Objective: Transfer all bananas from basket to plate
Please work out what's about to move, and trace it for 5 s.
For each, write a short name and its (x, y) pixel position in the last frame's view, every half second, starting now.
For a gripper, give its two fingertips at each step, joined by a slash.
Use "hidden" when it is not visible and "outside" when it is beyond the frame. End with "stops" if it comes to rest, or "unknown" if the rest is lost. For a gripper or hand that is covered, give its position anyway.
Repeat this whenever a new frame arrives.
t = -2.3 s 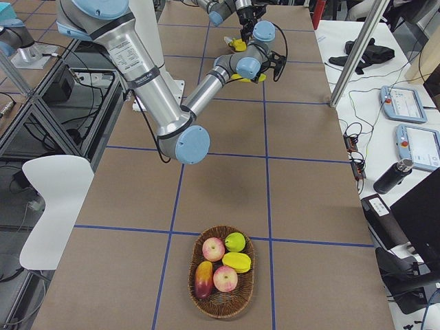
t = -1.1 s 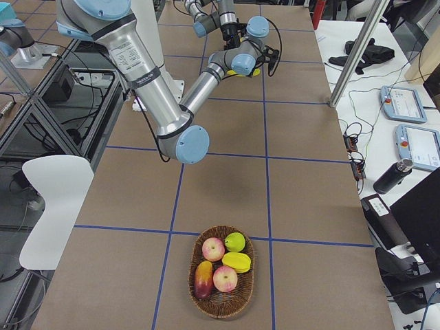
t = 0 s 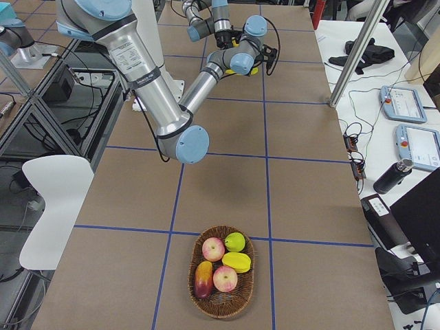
yellow banana: (242, 72) (241, 72) (241, 72) (242, 63) (246, 48) (249, 30) (250, 20) (247, 19) (247, 21) (247, 23) (250, 26)
robot's left gripper: (224, 73)/(229, 69) (225, 75)/(227, 73) (224, 74)/(226, 73) (225, 75)/(227, 74) (234, 59)/(237, 58) (239, 33)/(243, 33) (236, 25)/(241, 25) (235, 24)/(239, 25) (235, 22)/(238, 25) (240, 23)/(241, 26) (245, 25)/(245, 28)
robot's right gripper: (250, 68)/(248, 75) (249, 68)/(247, 75) (250, 64)/(246, 76) (251, 58)/(245, 74) (262, 62)/(255, 79) (274, 79)/(268, 97) (281, 95)/(277, 113) (282, 99)/(279, 116) stops

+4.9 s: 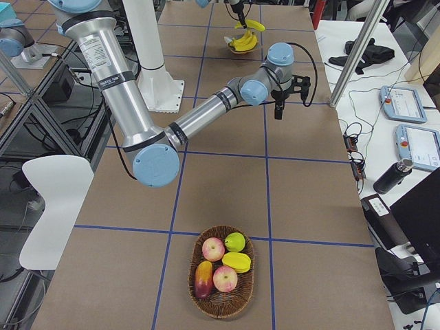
yellow banana: (251, 25) (248, 31) (245, 35) (244, 37) (243, 37) stops
robot's left gripper: (245, 24)/(245, 28) (241, 32)/(240, 35) (239, 33)/(238, 37) (239, 33)/(238, 38) (239, 28)/(237, 38) (250, 10)/(247, 19) outside outside outside stops
robot's right gripper: (282, 100)/(279, 118) (282, 101)/(279, 119) (281, 102)/(278, 120) (281, 102)/(278, 120) (281, 103)/(279, 121) (285, 120)/(285, 138) (279, 156)/(282, 177) (254, 202)/(255, 226) (246, 214)/(245, 239) (238, 223)/(237, 248) (237, 223)/(235, 250)

